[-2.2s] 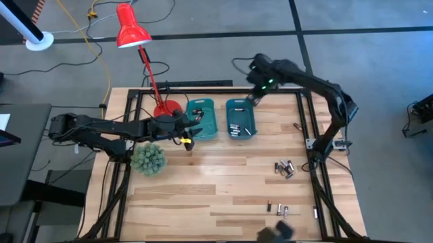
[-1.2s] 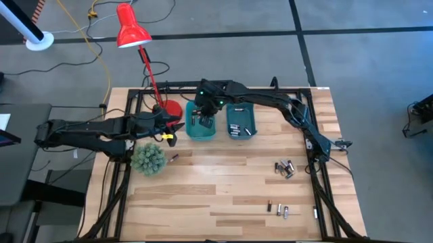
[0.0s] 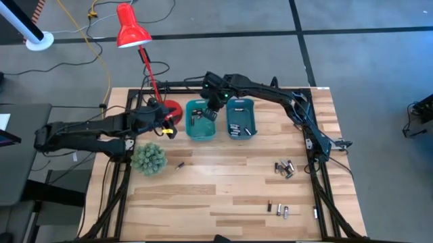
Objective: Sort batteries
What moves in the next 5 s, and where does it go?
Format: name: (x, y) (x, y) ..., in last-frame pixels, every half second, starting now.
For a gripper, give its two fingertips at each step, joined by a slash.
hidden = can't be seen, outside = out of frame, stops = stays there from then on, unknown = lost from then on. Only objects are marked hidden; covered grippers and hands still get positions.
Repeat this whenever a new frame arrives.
robot's left gripper: (177, 108)/(181, 113) (174, 104)/(179, 109) (178, 111)/(181, 117) (177, 124)/(180, 130) (182, 149)/(185, 153) (180, 161)/(183, 165) (179, 164)/(182, 168) (181, 169)/(181, 171) (185, 166)/(185, 167) (193, 124)/(194, 125) (205, 123)/(206, 124)
robot's right gripper: (209, 109)/(209, 109) (208, 114)/(208, 114) (211, 111)/(211, 111) (244, 125)/(244, 124) (263, 142)/(263, 142) (262, 148)/(262, 148) (262, 148)/(263, 148) (263, 148)/(263, 148) (263, 147)/(263, 147) (262, 145)/(262, 145) (262, 142)/(262, 142)

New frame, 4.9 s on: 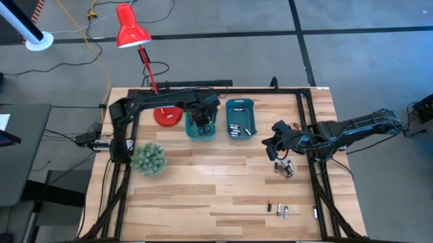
robot's left gripper: (204, 122)/(204, 124) (205, 122)/(206, 127) (208, 116)/(211, 122) (213, 110)/(214, 117) (206, 116)/(208, 123) (199, 120)/(202, 126) (200, 125)/(202, 131) (200, 124)/(202, 131) (200, 124)/(202, 130) (198, 123)/(201, 130) (198, 119)/(201, 125)
robot's right gripper: (262, 142)/(262, 142) (262, 142)/(262, 142) (262, 142)/(262, 142) (261, 140)/(261, 140) (263, 122)/(265, 121) (277, 113)/(284, 108) (287, 118)/(295, 114) (289, 124)/(296, 120) (293, 127)/(299, 123) (287, 120)/(293, 118) (283, 108)/(290, 108)

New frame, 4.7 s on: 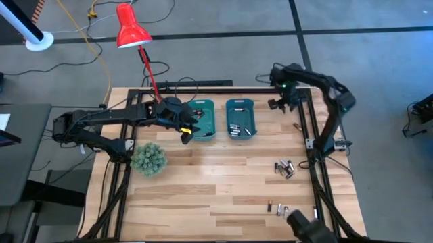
black and copper battery: (297, 126) (297, 126) (297, 126) (297, 127) (294, 130) (290, 132) (289, 134) hidden hidden hidden hidden
robot's left gripper: (198, 122)/(200, 129) (200, 117)/(202, 124) (200, 114)/(203, 121) (198, 110)/(201, 117) (198, 109)/(201, 115) (198, 109)/(201, 115) (199, 112)/(202, 119) stops
robot's right gripper: (284, 114)/(291, 112) (287, 111)/(294, 112) (291, 123)/(297, 126) (294, 122)/(300, 124) (292, 126)/(298, 127) (286, 128)/(293, 127) (286, 135)/(292, 134) (288, 141)/(294, 139) (289, 141)/(289, 141) (282, 137)/(282, 137) (256, 119)/(256, 118)

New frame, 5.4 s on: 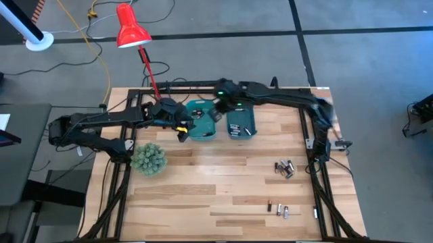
robot's left gripper: (193, 119)/(196, 126) (188, 117)/(190, 124) (188, 116)/(190, 123) (190, 122)/(193, 130) stops
robot's right gripper: (215, 110)/(215, 109) (206, 124)/(207, 123) (205, 126)/(209, 122) (226, 113)/(229, 109) (263, 137)/(266, 134) (280, 152)/(284, 149) (286, 161)/(292, 159) (285, 161)/(290, 160) (287, 164)/(292, 164) stops

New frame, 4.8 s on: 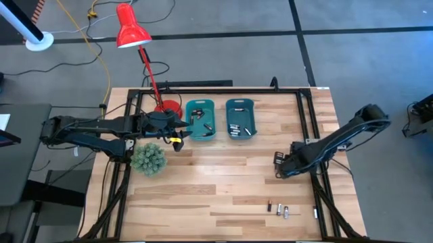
black and copper battery: (276, 167) (274, 168) (270, 167) (264, 167) (261, 167) (259, 167) (260, 167) (260, 167) (260, 167) (260, 167) hidden
robot's right gripper: (288, 163)/(293, 164) (289, 163)/(294, 164) (288, 164)/(291, 165) (288, 160)/(288, 160) (264, 135)/(264, 135) (247, 116)/(247, 116) (240, 120)/(241, 120) (238, 120)/(242, 119) (238, 116)/(243, 115) (255, 131)/(260, 129) (259, 162)/(264, 161)

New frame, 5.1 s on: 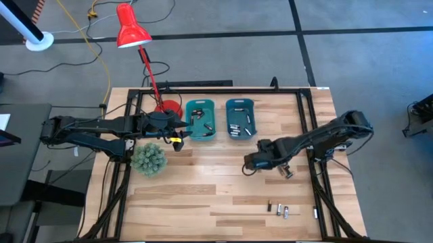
robot's right gripper: (257, 164)/(262, 164) (257, 169)/(262, 168) (258, 171)/(258, 171) (256, 158)/(256, 158) (238, 125)/(239, 125) (208, 118)/(208, 117) (204, 119)/(206, 118) (204, 120)/(207, 117) (215, 111)/(219, 108) (249, 132)/(254, 130) (275, 157)/(280, 156)

